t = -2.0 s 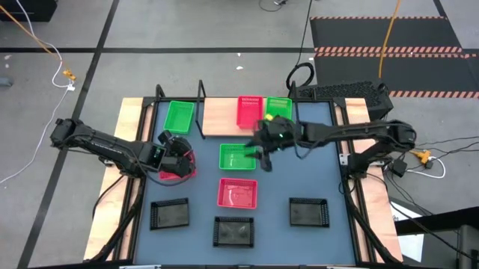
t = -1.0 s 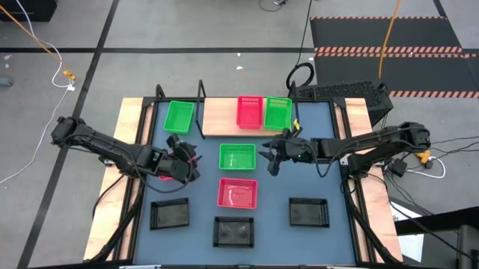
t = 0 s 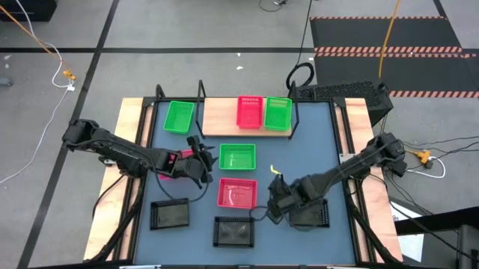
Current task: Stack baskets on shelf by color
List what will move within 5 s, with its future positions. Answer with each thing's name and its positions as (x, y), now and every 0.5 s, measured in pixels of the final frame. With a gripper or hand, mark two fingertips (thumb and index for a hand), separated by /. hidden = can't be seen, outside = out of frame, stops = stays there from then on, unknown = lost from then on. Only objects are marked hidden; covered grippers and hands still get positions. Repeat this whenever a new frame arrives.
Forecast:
black plastic basket: (309, 212) (313, 211) (316, 202) (303, 179) (276, 156) (247, 127) (223, 102) (218, 108) (220, 111) stops
robot's left gripper: (215, 147)/(218, 157) (216, 145)/(219, 154) (214, 145)/(217, 154) (209, 146)/(212, 155) (206, 143)/(210, 152) (190, 144)/(195, 153) (186, 139)/(191, 147) stops
robot's right gripper: (278, 207)/(281, 203) (288, 211)/(295, 206) (294, 211)/(296, 210) (286, 192)/(286, 192) (273, 169)/(273, 169) (236, 148)/(236, 148) (213, 121)/(213, 121) (209, 126)/(209, 126) (212, 127)/(212, 127) stops

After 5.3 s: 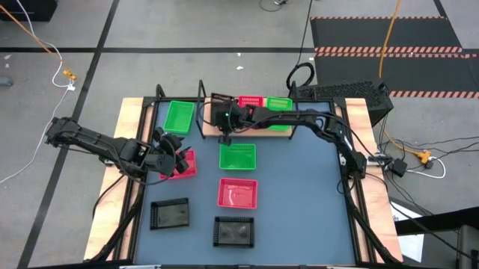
robot's left gripper: (185, 138)/(191, 147) (184, 139)/(190, 147) (182, 145)/(188, 153) (195, 151)/(199, 160) (204, 157)/(206, 167) (209, 159)/(212, 169) (211, 150)/(215, 160) (210, 144)/(215, 153) (209, 142)/(214, 151) (211, 139)/(216, 148) (211, 145)/(215, 154)
robot's right gripper: (216, 124)/(216, 123) (211, 124)/(212, 120) (224, 137)/(224, 131) (246, 165)/(245, 160) (249, 181)/(247, 175) (254, 173)/(252, 168) (256, 171)/(255, 167) (254, 175)/(252, 171) (262, 174)/(260, 170) (261, 173)/(258, 169) (255, 168)/(252, 163)

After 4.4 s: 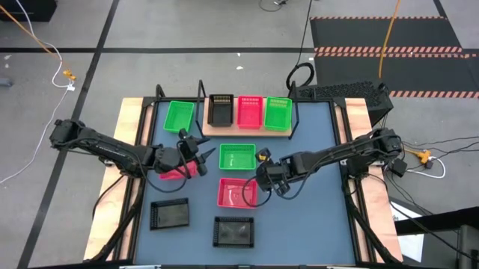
robot's left gripper: (211, 139)/(216, 148) (211, 144)/(215, 153) (210, 157)/(214, 167) (208, 154)/(211, 164) (208, 150)/(212, 159) stops
robot's right gripper: (262, 173)/(260, 169) (253, 170)/(250, 165) (253, 169)/(248, 160) (252, 172)/(247, 165) (263, 170)/(257, 163) (257, 170)/(251, 163) (259, 168)/(253, 162) (256, 161)/(250, 157) (253, 162)/(250, 160) (253, 165)/(252, 165) (257, 172)/(257, 172)

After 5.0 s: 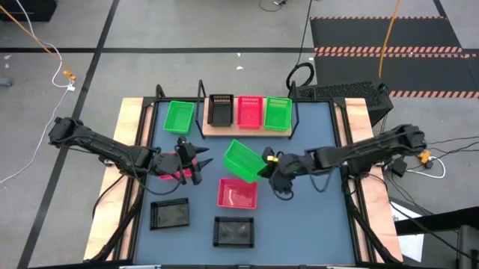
green plastic basket: (245, 161) (262, 125) (277, 98) (281, 104) (280, 107) (281, 116) stops
robot's right gripper: (257, 172)/(257, 172) (257, 138)/(257, 138) (274, 113)/(274, 112) (276, 121)/(276, 121) (275, 123)/(275, 122) (277, 126)/(277, 125) (278, 125)/(278, 119) (261, 143)/(259, 137) (251, 182)/(247, 178) (256, 192)/(252, 189) (254, 192)/(251, 190)

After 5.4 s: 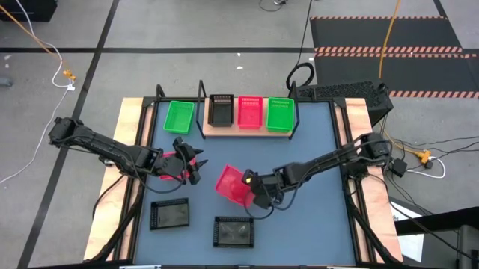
pink plastic basket: (237, 186) (232, 151) (244, 112) (251, 99) (251, 102) (251, 106) stops
robot's right gripper: (250, 191)/(250, 191) (240, 170)/(240, 170) (247, 127)/(247, 127) (251, 115)/(251, 115) (253, 122)/(253, 121) (253, 124)/(253, 120) (252, 125)/(252, 120) (257, 112)/(258, 105) (249, 116)/(250, 110) (249, 92)/(251, 83) (249, 96)/(250, 88)

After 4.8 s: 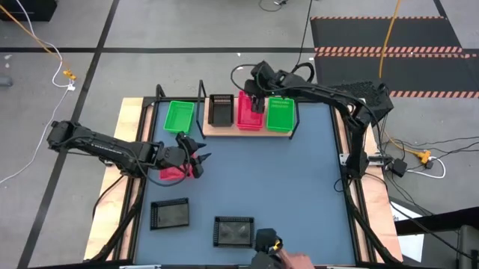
human hand: (281, 262)/(278, 249) (283, 262)/(278, 248) (285, 262)/(281, 250) (293, 260)/(289, 247) outside outside outside outside outside outside (298, 267)/(292, 259)
robot's right gripper: (249, 96)/(251, 87) (250, 93)/(251, 89) (251, 91)/(251, 90) (251, 88)/(251, 88) (252, 84)/(252, 84) (250, 87)/(250, 87) (252, 92)/(251, 92) (253, 96)/(253, 94) (251, 94)/(253, 87) (245, 120)/(247, 113) (254, 98)/(254, 91)

